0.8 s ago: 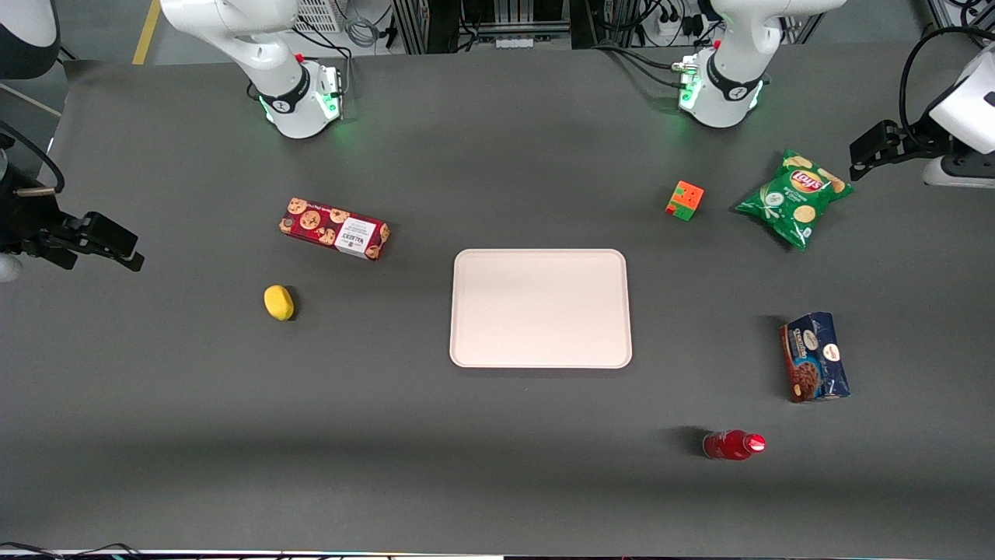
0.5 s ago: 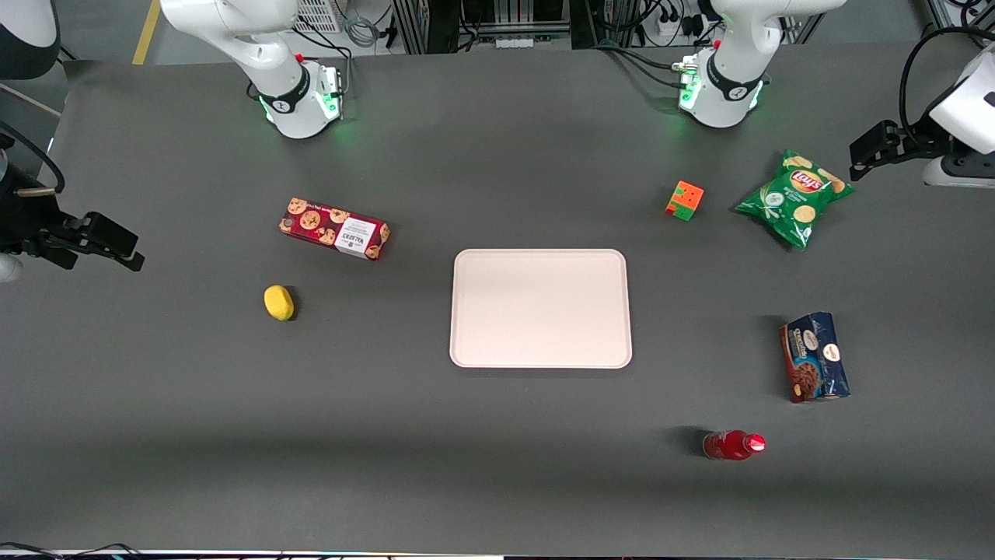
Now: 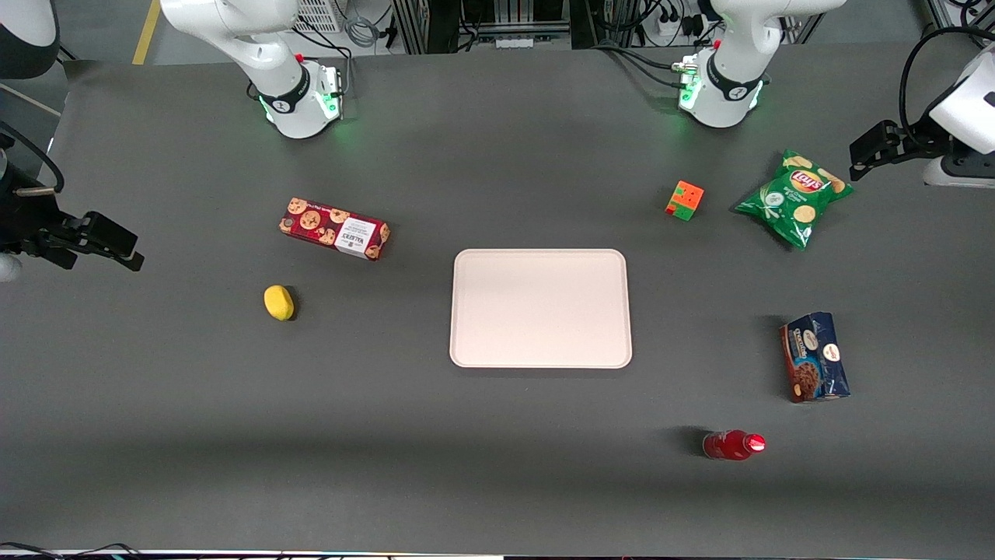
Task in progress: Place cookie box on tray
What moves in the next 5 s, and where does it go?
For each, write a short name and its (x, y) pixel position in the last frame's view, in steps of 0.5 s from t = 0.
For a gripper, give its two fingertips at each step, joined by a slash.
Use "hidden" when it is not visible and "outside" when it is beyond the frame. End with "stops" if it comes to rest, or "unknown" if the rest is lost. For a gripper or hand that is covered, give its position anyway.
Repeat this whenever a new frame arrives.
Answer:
blue cookie box: (815, 356) (815, 356) (815, 356) (815, 356) (815, 356) (815, 356) (815, 356) (816, 355) (840, 335) (834, 227) (704, 247)
right gripper: (852, 149)/(854, 176) (856, 149)/(857, 176) (901, 150)/(901, 178) (884, 227)/(883, 247) (831, 315)/(831, 327) (809, 347)/(811, 359) (804, 346)/(807, 362) (807, 345)/(810, 362) (835, 325)/(838, 339) (835, 207)/(838, 225) (699, 230)/(703, 247)

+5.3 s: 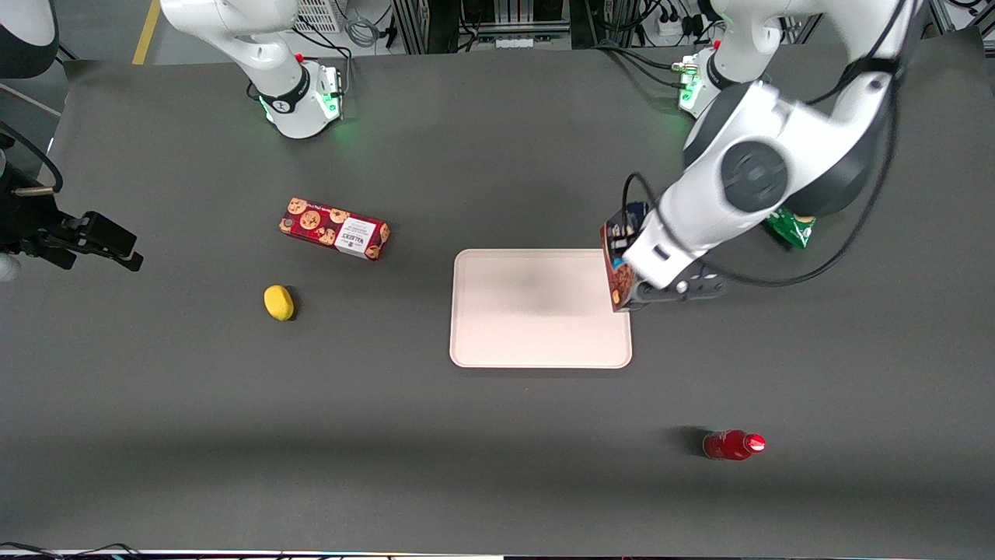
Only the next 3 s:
blue cookie box: (630, 258) (614, 285) (611, 291) stops
right gripper: (622, 243)/(627, 260) (609, 276)/(617, 285) (605, 288)/(619, 291) (603, 292)/(621, 295) (609, 281)/(630, 289) (670, 234)/(680, 258) (811, 164)/(813, 191)

